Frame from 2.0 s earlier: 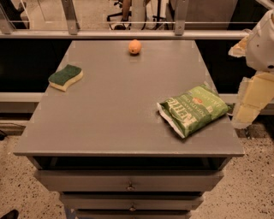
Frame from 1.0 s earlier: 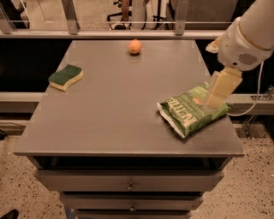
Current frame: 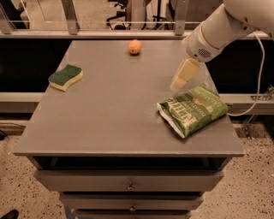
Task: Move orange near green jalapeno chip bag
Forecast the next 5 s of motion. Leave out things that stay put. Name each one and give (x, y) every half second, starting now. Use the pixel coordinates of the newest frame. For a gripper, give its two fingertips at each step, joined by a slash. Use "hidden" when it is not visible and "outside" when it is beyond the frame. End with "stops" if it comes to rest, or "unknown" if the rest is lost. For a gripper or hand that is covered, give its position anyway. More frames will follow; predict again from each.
orange: (135, 47) (135, 47) (135, 47) (135, 47) (135, 47) (135, 47) (135, 47) (135, 47) (137, 46) (140, 45) (146, 52)
robot gripper: (173, 89)/(182, 42) (167, 85)/(179, 41) (158, 75)/(175, 37) (146, 64)/(168, 34) (132, 59)/(154, 34) (121, 56)/(143, 34) (116, 55)/(139, 35) (122, 54)/(135, 40) (127, 52)/(136, 42) (132, 50)/(138, 41) (138, 58)/(144, 48)

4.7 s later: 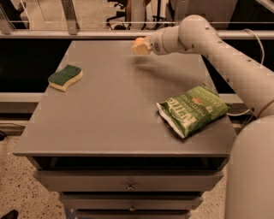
orange: (140, 44) (148, 56) (158, 67) (168, 77) (174, 84) (173, 86) (160, 79) (156, 64) (161, 54) (167, 45) (171, 39)
robot gripper: (132, 50)/(139, 41) (141, 63)/(147, 52) (151, 74)/(157, 62) (161, 84)/(167, 72) (166, 91)/(173, 79) (168, 98)/(179, 81) (164, 106)/(190, 74) (165, 104)/(191, 72) (164, 90)/(190, 59) (160, 71)/(186, 41) (158, 60)/(183, 34)

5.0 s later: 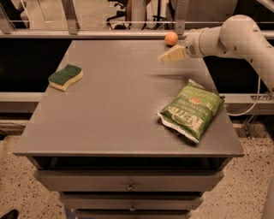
orange: (171, 39) (178, 36) (180, 35) (179, 36) (180, 36) (178, 35) (177, 35) (176, 36) hidden hidden hidden
robot gripper: (158, 60)/(183, 34) (154, 54)/(179, 34) (155, 50)/(179, 34) (159, 47)/(182, 33) (164, 44)/(183, 34) (169, 41)/(180, 34) (172, 39)/(178, 34) (172, 39)/(177, 34) (173, 40)/(178, 36) (177, 40)/(179, 37) (176, 43)/(179, 40)

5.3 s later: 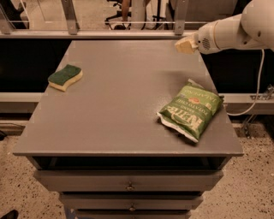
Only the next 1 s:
robot gripper: (175, 47)/(177, 43) (166, 55)/(173, 45) (155, 65)/(176, 39)

